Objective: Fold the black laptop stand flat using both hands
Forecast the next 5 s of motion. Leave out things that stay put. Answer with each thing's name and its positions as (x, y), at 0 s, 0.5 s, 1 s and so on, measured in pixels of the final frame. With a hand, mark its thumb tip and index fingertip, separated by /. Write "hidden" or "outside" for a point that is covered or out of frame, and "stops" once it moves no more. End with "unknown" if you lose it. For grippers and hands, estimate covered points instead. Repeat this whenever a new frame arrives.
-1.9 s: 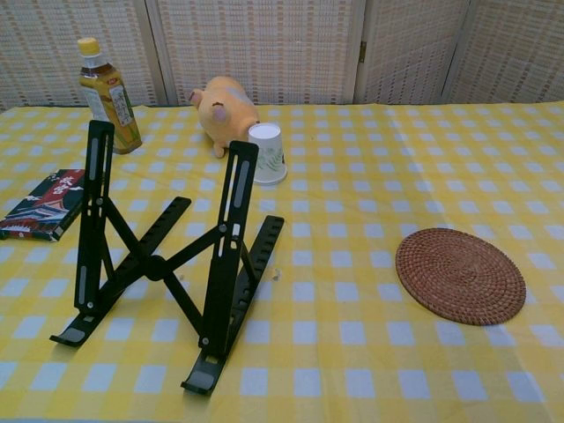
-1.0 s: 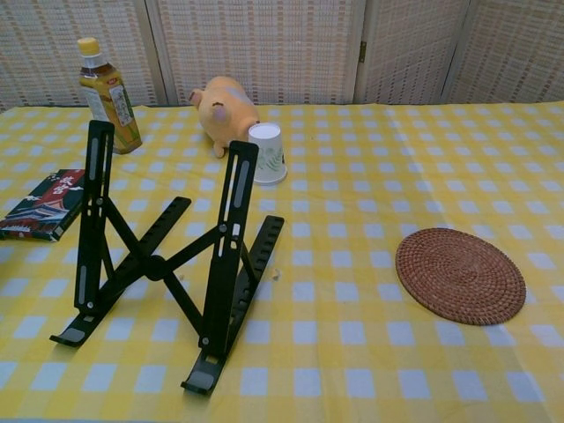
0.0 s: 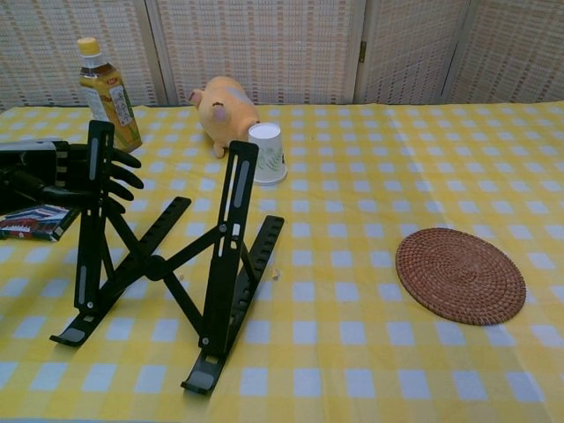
black folding laptop stand: (167, 261) (163, 261) (159, 263) (159, 263) (154, 264) (135, 270) (134, 272) (144, 272) (141, 279) (136, 283) (131, 288)
left robot hand: (98, 199)/(140, 165) (88, 191)/(108, 178) (80, 195)/(100, 181) (82, 191)/(101, 178) (78, 190)/(96, 177) (65, 198)/(87, 182) (67, 205)/(87, 188) (83, 212)/(98, 196) (76, 234)/(115, 223) (78, 275)/(117, 256) (70, 295)/(106, 275)
right robot hand: outside outside (478, 191)/(412, 90) (330, 219)/(287, 126) (227, 236)/(203, 147) (218, 226)/(193, 139) (219, 248)/(185, 146) (220, 256)/(178, 144) (210, 285)/(154, 153) (206, 312)/(135, 160) (196, 338)/(114, 170)

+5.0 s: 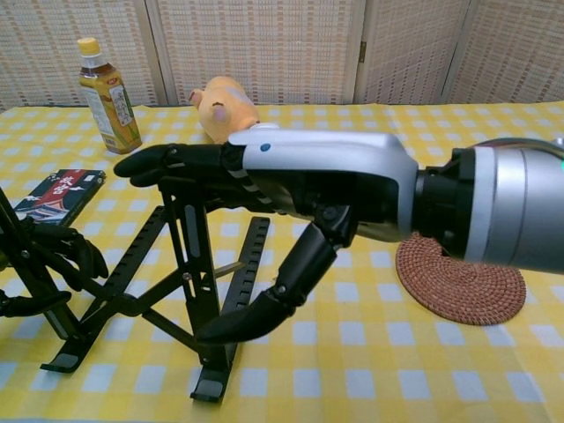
black folding laptop stand: (131, 288) (127, 292) (126, 290) (126, 289) (125, 292) (125, 294) (128, 294) (128, 295) (129, 298) (143, 297) (159, 293)
left robot hand: (70, 295)/(106, 275) (51, 298)/(86, 278) (51, 300)/(81, 278) (50, 299)/(76, 276) (46, 304)/(71, 281) (47, 306)/(70, 285) (50, 306)/(73, 284) (50, 306)/(74, 284) (52, 309)/(76, 285) (62, 311)/(88, 286) (84, 320)/(115, 296)
right robot hand: (196, 338)/(114, 170) (189, 358)/(99, 179) (188, 359)/(100, 181) (190, 356)/(103, 180) (204, 342)/(118, 178) (236, 335)/(154, 188) (243, 351)/(179, 214) (223, 361)/(180, 239) (211, 368)/(177, 253) (203, 346)/(182, 230) (232, 325)/(191, 213)

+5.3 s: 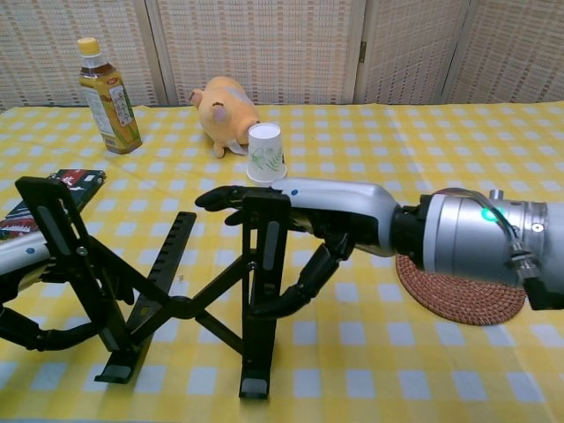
black folding laptop stand: (169, 290) (159, 295) (157, 297) (157, 295) (159, 294) (159, 294) (159, 292) (161, 286) (164, 280) (174, 272) (187, 260)
left robot hand: (98, 326)/(131, 301) (95, 329)/(125, 305) (94, 331)/(125, 308) (97, 330)/(127, 307) (100, 328)/(128, 307) (100, 329)/(129, 308) (100, 328)/(128, 307) (101, 326)/(129, 305) (101, 322)/(131, 298) (85, 307)/(121, 269) (38, 252)/(76, 210)
right robot hand: (249, 312)/(196, 203) (302, 325)/(252, 214) (284, 335)/(260, 249) (272, 342)/(250, 256) (262, 348)/(246, 260) (255, 346)/(244, 258) (247, 338)/(239, 257) (248, 330)/(233, 251) (249, 316)/(226, 239) (249, 278)/(218, 204) (253, 241)/(229, 170)

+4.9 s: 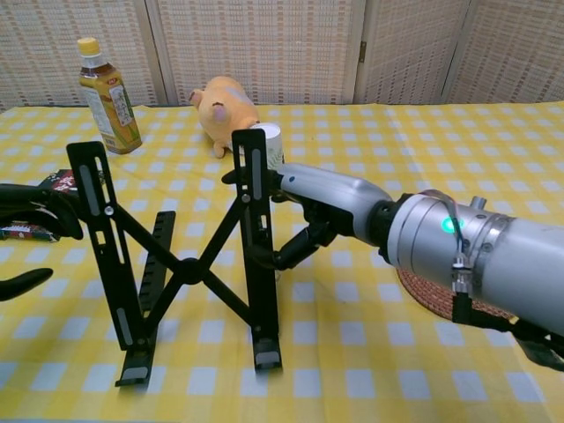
black folding laptop stand: (184, 262) (195, 270) (202, 286) (202, 286) (202, 286) (202, 286) (202, 286) (204, 287) (208, 288) (214, 292) (206, 297)
left robot hand: (53, 272)/(80, 237) (33, 221)/(78, 176) (54, 213)/(94, 173) (92, 238)/(130, 191) (108, 263)/(157, 187) (130, 262)/(174, 185) (140, 264)/(181, 186) (145, 266)/(184, 188) (150, 269)/(188, 190) (163, 274)/(201, 194) (172, 280)/(212, 199)
right robot hand: (249, 252)/(222, 180) (271, 207)/(250, 137) (293, 178)/(264, 108) (310, 196)/(256, 131) (315, 243)/(294, 221) (301, 280)/(281, 258) (290, 290)/(271, 269) (279, 293)/(259, 273) (271, 295)/(249, 277) (264, 298)/(240, 280) (253, 304)/(229, 287)

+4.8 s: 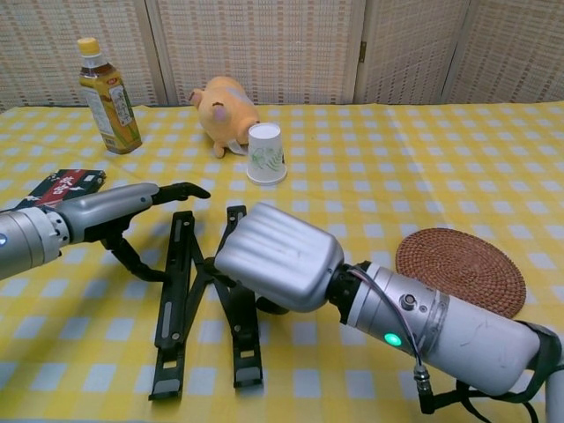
black folding laptop stand: (208, 296) (202, 299) (202, 299) (202, 299) (202, 299) (201, 298) (204, 297) (217, 292) (239, 286) (245, 293) (245, 293)
left robot hand: (169, 278)/(210, 197) (175, 285)/(216, 202) (143, 248)/(179, 162) (119, 240)/(153, 153) (103, 237)/(135, 151) (94, 240)/(124, 155) (93, 242)/(123, 156) (96, 241)/(125, 154) (95, 235)/(126, 146) (71, 215)/(102, 123) (4, 185)/(26, 92)
right robot hand: (256, 302)/(232, 285) (249, 308)/(225, 290) (253, 290)/(199, 262) (262, 291)/(164, 277) (255, 302)/(139, 301) (254, 309)/(141, 313) (254, 313)/(142, 318) (254, 307)/(159, 308) (271, 296)/(184, 285) (315, 265)/(209, 220) (437, 198)/(360, 105)

